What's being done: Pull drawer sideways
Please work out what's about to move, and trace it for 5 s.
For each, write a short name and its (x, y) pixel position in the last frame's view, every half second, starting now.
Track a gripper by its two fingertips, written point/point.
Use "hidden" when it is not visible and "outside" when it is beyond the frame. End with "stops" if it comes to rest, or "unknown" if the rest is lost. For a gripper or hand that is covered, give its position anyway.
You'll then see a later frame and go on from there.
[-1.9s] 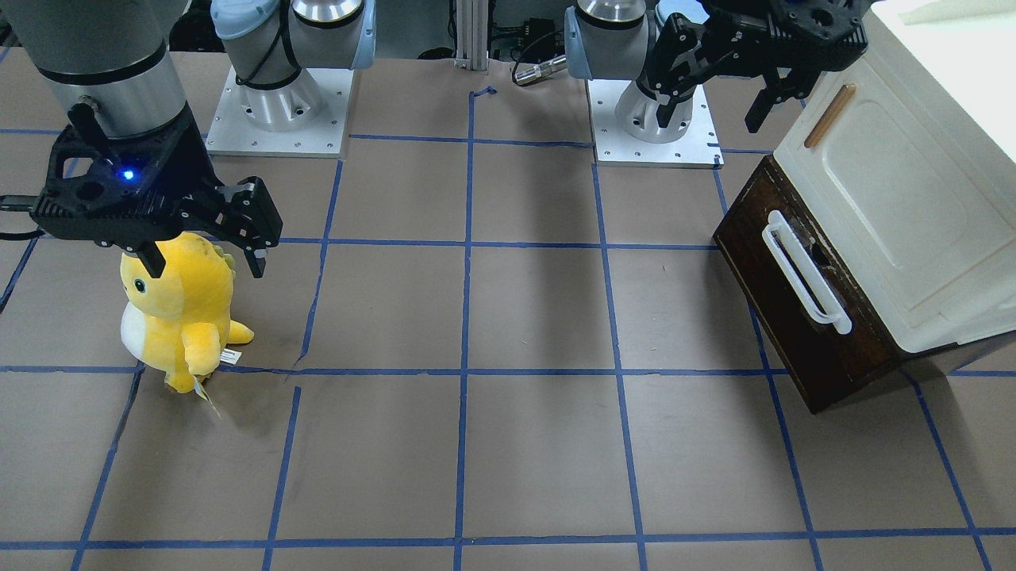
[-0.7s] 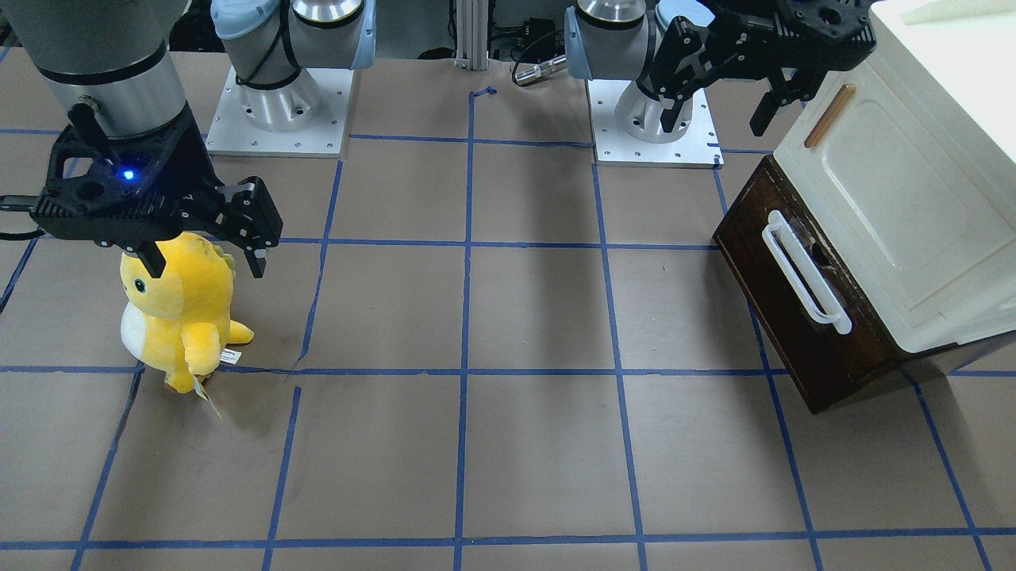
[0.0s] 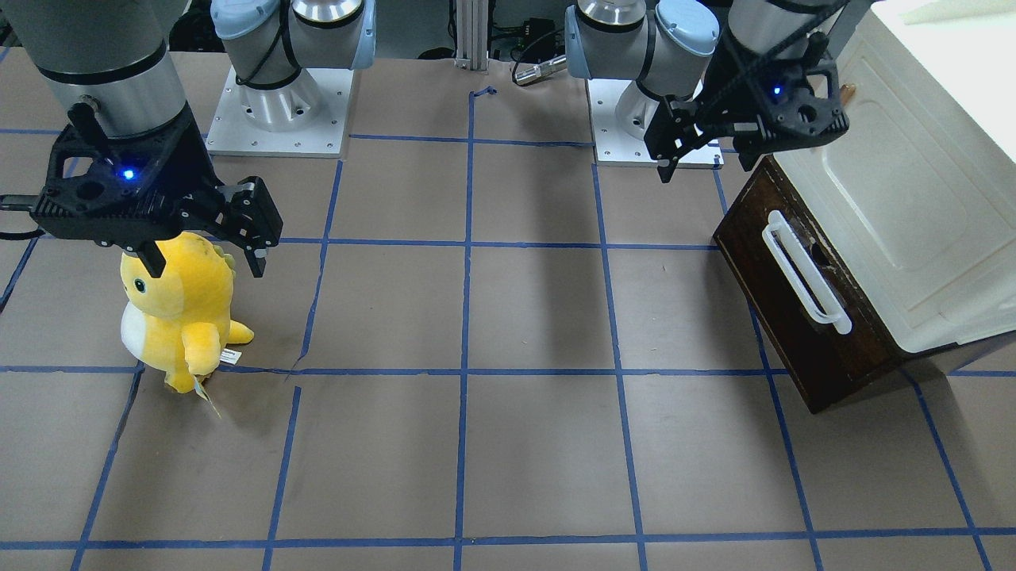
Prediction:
robot's left gripper: (738, 167)/(664, 178) (705, 199)/(642, 222) (725, 220)/(666, 241) (762, 241)/(712, 255) (796, 262)/(750, 267) (815, 265)/(773, 272) (818, 266)/(782, 271) (811, 268)/(793, 272) (808, 270)/(795, 272) (806, 273)/(792, 276) (798, 277)/(785, 279)

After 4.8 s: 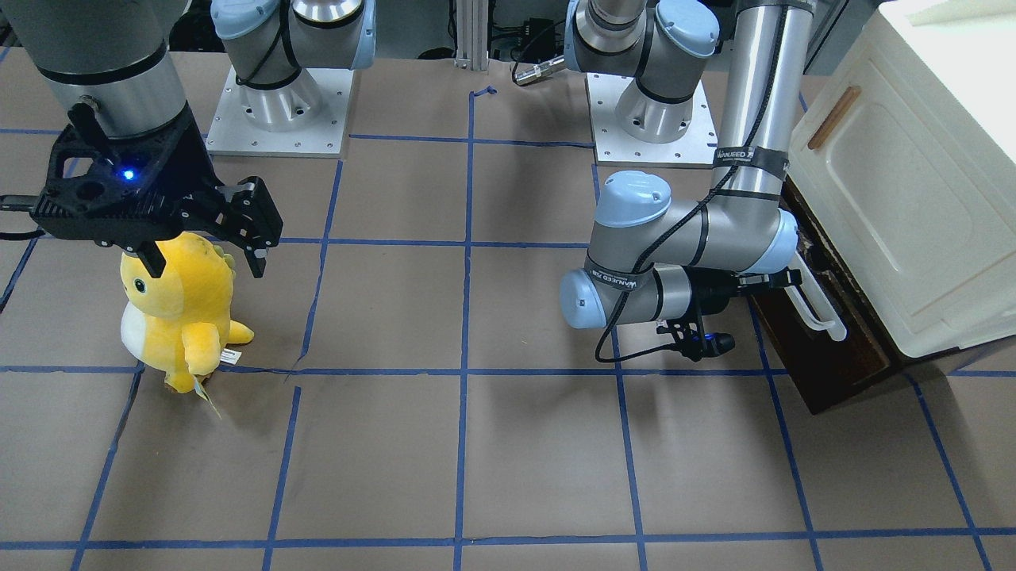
dark wooden drawer with white handle: (864, 276) (859, 276) (852, 277) (844, 278) (835, 278) (826, 279) (820, 280) stops
robot's left gripper: (802, 276)/(788, 278) (795, 277)/(782, 280) (786, 277)/(773, 279) (776, 277)/(763, 280) (764, 279)/(752, 281) (751, 279)/(739, 281) (743, 280)/(731, 282) (741, 281)/(733, 283) (749, 267)/(731, 271) (755, 209)/(722, 213) (723, 159)/(685, 163)

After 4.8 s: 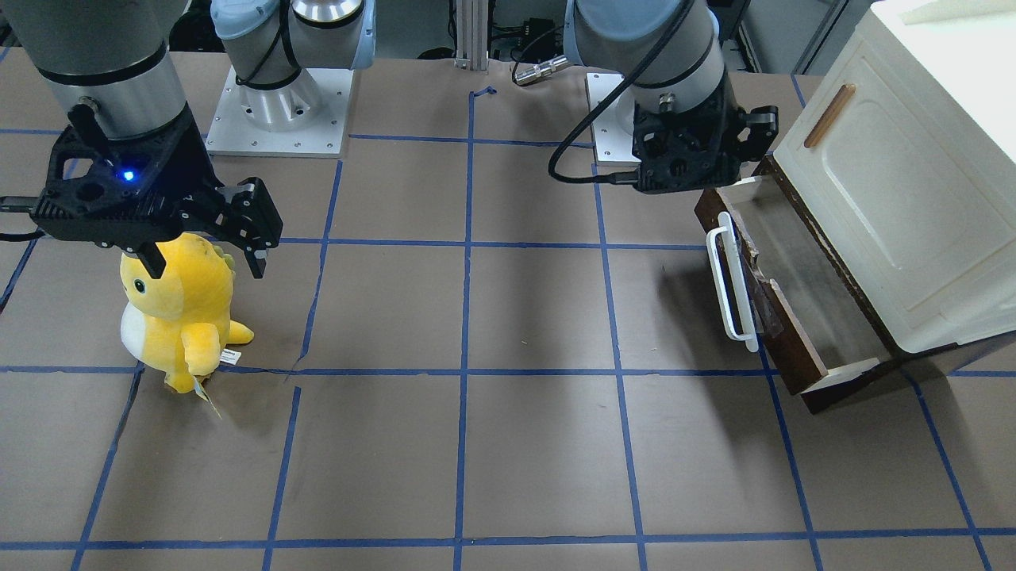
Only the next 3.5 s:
robot's left gripper: (738, 173)/(702, 178) (702, 145)/(644, 146) (722, 180)/(643, 174) (736, 208)/(655, 202) stops

